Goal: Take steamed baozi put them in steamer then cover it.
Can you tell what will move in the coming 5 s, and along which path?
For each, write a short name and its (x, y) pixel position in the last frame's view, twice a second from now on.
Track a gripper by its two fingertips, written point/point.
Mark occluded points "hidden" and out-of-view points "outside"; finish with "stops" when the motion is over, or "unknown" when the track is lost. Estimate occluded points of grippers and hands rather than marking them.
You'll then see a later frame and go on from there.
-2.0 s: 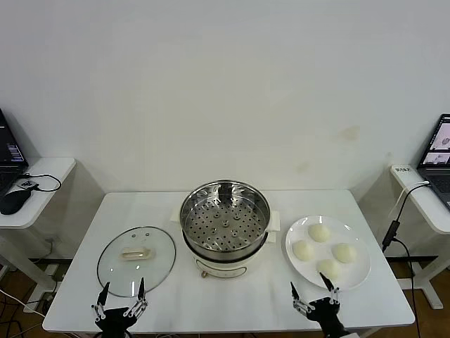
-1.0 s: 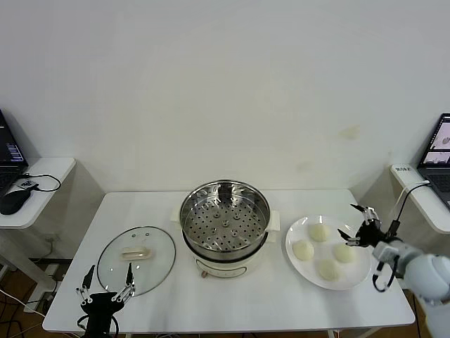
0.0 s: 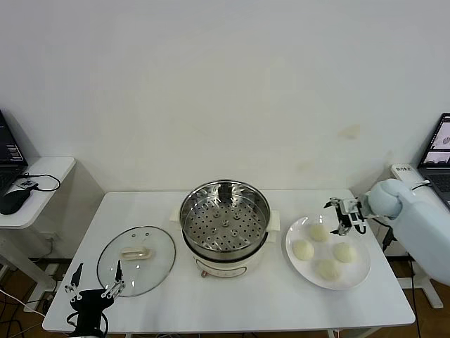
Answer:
white baozi: (319, 232) (319, 232) (319, 232) (320, 227) (314, 211) (272, 191) (235, 178) (224, 194) (221, 198) stops
robot's left gripper: (83, 265)/(119, 262) (77, 265)/(113, 262) (74, 264)/(111, 261) (73, 264)/(110, 260) (74, 262)/(112, 258) (72, 261)/(110, 256) (66, 261)/(104, 256) (64, 261)/(103, 255) (62, 260)/(101, 254) (60, 259)/(100, 253) (62, 253)/(101, 248)
robot's right gripper: (324, 212)/(330, 236) (318, 221)/(325, 243) (317, 222)/(322, 241) (319, 222)/(324, 238) (317, 195)/(322, 212) (272, 160)/(278, 178) (225, 174)/(237, 189) (217, 191)/(231, 203) (213, 193)/(229, 203) (214, 183)/(235, 198) (270, 172)/(281, 197)

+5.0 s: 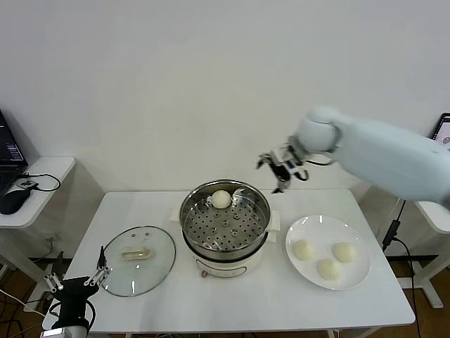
white baozi: (303, 249) (303, 249) (303, 249) (303, 249) (305, 246) (306, 243) (314, 217) (278, 195) (235, 202) (207, 213) (202, 217)
robot's right gripper: (270, 172)/(281, 197) (318, 206)/(326, 232) (320, 231)/(327, 256) (304, 236)/(311, 260) (300, 239)/(304, 259) (304, 237)/(308, 254) (314, 208)/(318, 226) (273, 183)/(276, 203) (226, 195)/(228, 214) (206, 207)/(206, 225) (205, 204)/(205, 228)

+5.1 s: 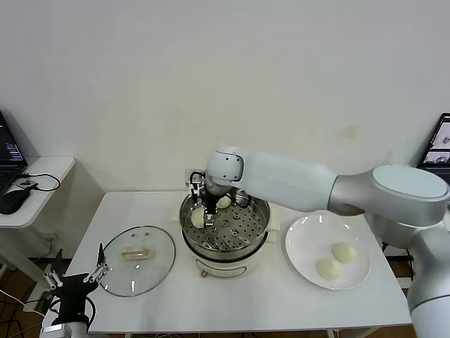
white baozi: (328, 269) (328, 269) (328, 269) (328, 269) (328, 269) (328, 269) (329, 256) (329, 244) (308, 211) (262, 194) (231, 214)
robot's left gripper: (61, 251)/(100, 245) (64, 249)/(103, 243) (74, 249)/(111, 245) (77, 253)/(114, 249) (76, 255)/(113, 251) (74, 255)/(111, 251) (73, 256)/(110, 251) (72, 255)/(109, 251) (71, 253)/(108, 248) (63, 254)/(101, 248) (58, 252)/(97, 246)
robot's right gripper: (207, 202)/(207, 226) (244, 182)/(250, 207) (309, 202)/(319, 229) (337, 236)/(347, 263) (335, 250)/(344, 277) (328, 255)/(337, 280) (326, 259)/(332, 279) (328, 246)/(333, 265) (308, 193)/(313, 212) (250, 184)/(260, 203) (220, 216)/(235, 232)

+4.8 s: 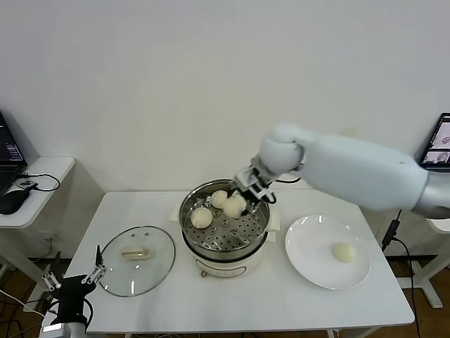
white baozi: (235, 206) (226, 225) (221, 237) stops
white baozi: (345, 252) (345, 252) (345, 252) (345, 252) (345, 252) (345, 252) (345, 252) (345, 252) (346, 248) (329, 222) (300, 193)
robot's left gripper: (59, 253)/(98, 247) (57, 252)/(96, 246) (57, 253)/(95, 246) (62, 249)/(100, 243) (71, 249)/(108, 244) (72, 251)/(110, 246) (69, 252)/(107, 248) stops
robot's right gripper: (227, 202)/(240, 219) (216, 227)/(233, 241) (215, 217)/(237, 234) (259, 186)/(272, 211) (325, 206)/(332, 233) (355, 235)/(361, 261) (351, 242)/(356, 267) (345, 242)/(348, 265) (345, 243)/(348, 260) (339, 216)/(341, 234) (291, 178)/(293, 197)

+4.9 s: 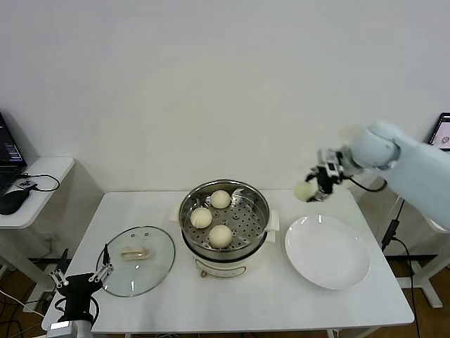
white baozi: (306, 191) (276, 199) (246, 208) (241, 214) stops
robot's left gripper: (67, 250)/(105, 245) (62, 249)/(101, 243) (60, 249)/(99, 243) (60, 248)/(99, 242) (57, 248)/(96, 241) (61, 246)/(99, 241) (65, 245)/(103, 243) (72, 244)/(103, 255) (104, 245)/(117, 261) (122, 242)/(129, 260) (127, 234)/(133, 251)
robot's right gripper: (302, 182)/(304, 200) (254, 184)/(255, 203) (242, 201)/(243, 219) (244, 205)/(245, 225) (248, 190)/(248, 215) (261, 175)/(251, 200) (283, 169)/(261, 188) (341, 204)/(311, 210) (386, 226)/(352, 226) (406, 236)/(370, 234) (410, 240)/(373, 238)

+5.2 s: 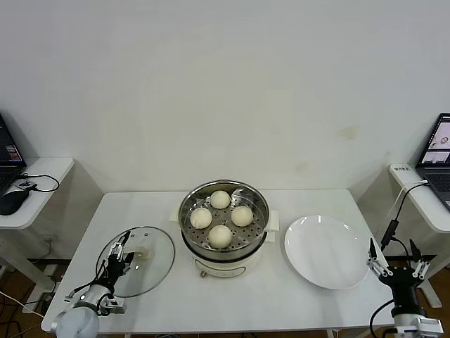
glass lid with cream handle: (136, 261) (136, 259) (131, 257) (115, 251) (99, 238) (134, 220) (173, 212) (202, 208) (220, 211) (224, 214) (226, 215)
robot's left gripper: (128, 231)/(134, 249) (132, 237)/(135, 244) (133, 241)/(133, 242) (115, 232)/(116, 233) (95, 217)/(96, 219) (128, 196)/(129, 198) (169, 188)/(169, 190) (199, 182)/(200, 184) (220, 186)/(221, 188) (226, 191)/(226, 193) (229, 191)/(229, 194)
robot's right gripper: (409, 241)/(372, 238) (409, 240)/(372, 238) (409, 241)/(372, 238) (405, 240)/(369, 238) (396, 240)/(360, 240) (379, 244)/(345, 245) (361, 247)/(329, 250) (356, 251)/(324, 254) (353, 253)/(322, 257) (351, 254)/(320, 258) (348, 255)/(317, 259)

